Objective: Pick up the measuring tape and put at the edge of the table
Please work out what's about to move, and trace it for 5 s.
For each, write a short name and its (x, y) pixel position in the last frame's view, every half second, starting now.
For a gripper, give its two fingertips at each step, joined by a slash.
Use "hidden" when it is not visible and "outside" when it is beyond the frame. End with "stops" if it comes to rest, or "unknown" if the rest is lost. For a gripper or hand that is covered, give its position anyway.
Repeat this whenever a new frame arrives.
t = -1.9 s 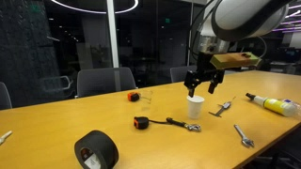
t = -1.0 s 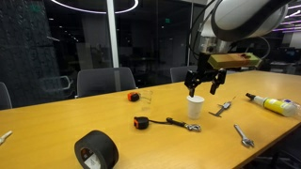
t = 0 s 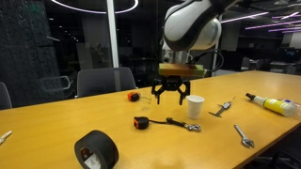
black and orange measuring tape: (141, 123) (141, 123) (141, 123) (141, 123) (142, 123) (142, 122) (141, 122) (138, 120) (135, 117) (132, 115) (117, 109)
gripper: (180, 104)/(160, 103) (162, 109)/(142, 111) (154, 111)/(137, 117) (154, 116)/(144, 124) (153, 123)/(150, 131) (151, 119)/(150, 126) (148, 117)/(148, 123) (145, 120)/(145, 126) (145, 120)/(144, 126) (140, 114)/(137, 119) (126, 107)/(119, 112)

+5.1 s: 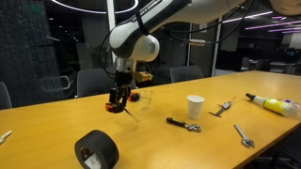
black and orange measuring tape: (115, 108) (103, 104) (91, 100) (118, 111) (134, 130) (127, 139) hidden hidden hidden hidden hidden
gripper: (124, 107)/(116, 112) (108, 101)/(96, 107) (104, 98)/(89, 105) (133, 105)/(118, 116) (153, 125)/(133, 139) (141, 135)/(110, 145) (117, 158)/outside outside outside outside outside

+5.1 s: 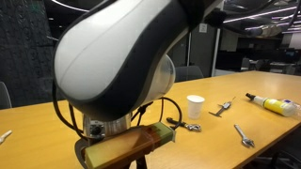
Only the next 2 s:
gripper: outside (151, 143)/(123, 160) (190, 85)/(168, 94) (251, 63)/(224, 71) (298, 63)/(264, 65)

